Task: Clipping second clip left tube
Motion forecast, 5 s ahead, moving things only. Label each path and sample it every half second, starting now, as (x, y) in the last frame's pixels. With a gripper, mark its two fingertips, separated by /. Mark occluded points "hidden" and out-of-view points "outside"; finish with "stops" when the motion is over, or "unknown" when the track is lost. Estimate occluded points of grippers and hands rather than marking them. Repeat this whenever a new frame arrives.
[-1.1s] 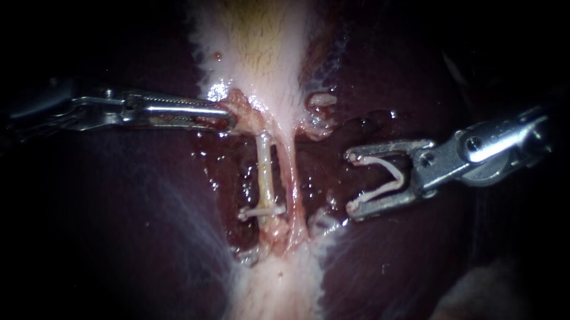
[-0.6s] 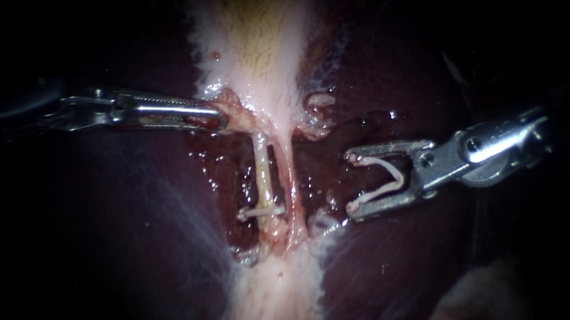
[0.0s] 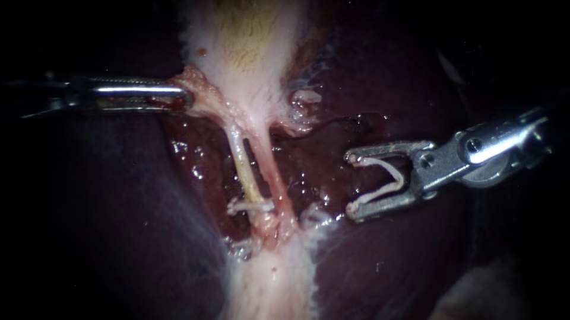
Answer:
white surgical clip: (378, 181) (378, 181) (345, 188) (313, 195) (278, 197) (270, 194) (258, 200) (244, 209) (234, 221) (230, 236) (227, 245)
yellowish tube: (243, 170) (235, 166) (235, 167) (235, 167) (235, 167) (235, 167) (234, 169) (233, 172) (231, 178) (229, 187) (229, 193)
left gripper: (191, 92)/(189, 106) (179, 86)/(177, 100) (180, 88)/(179, 102) (182, 90)/(180, 104) stops
right gripper: (347, 156)/(349, 215) (347, 156)/(349, 216) (317, 163)/(314, 222) (286, 170)/(280, 228) (256, 172)/(248, 228) (250, 169)/(243, 221) (238, 177)/(232, 227) (225, 189)/(219, 236) (213, 203)/(209, 249) (204, 219)/(204, 269) (198, 230)/(200, 281)

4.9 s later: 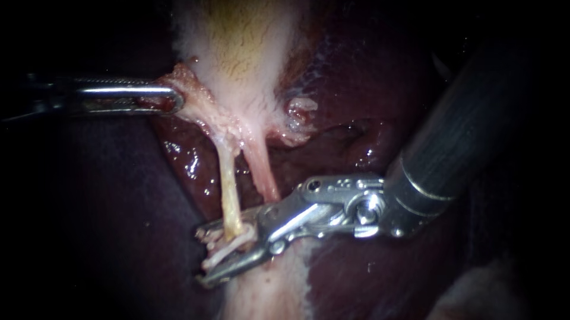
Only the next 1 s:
right gripper: (198, 231)/(200, 282) (198, 228)/(199, 276) (197, 234)/(198, 265)

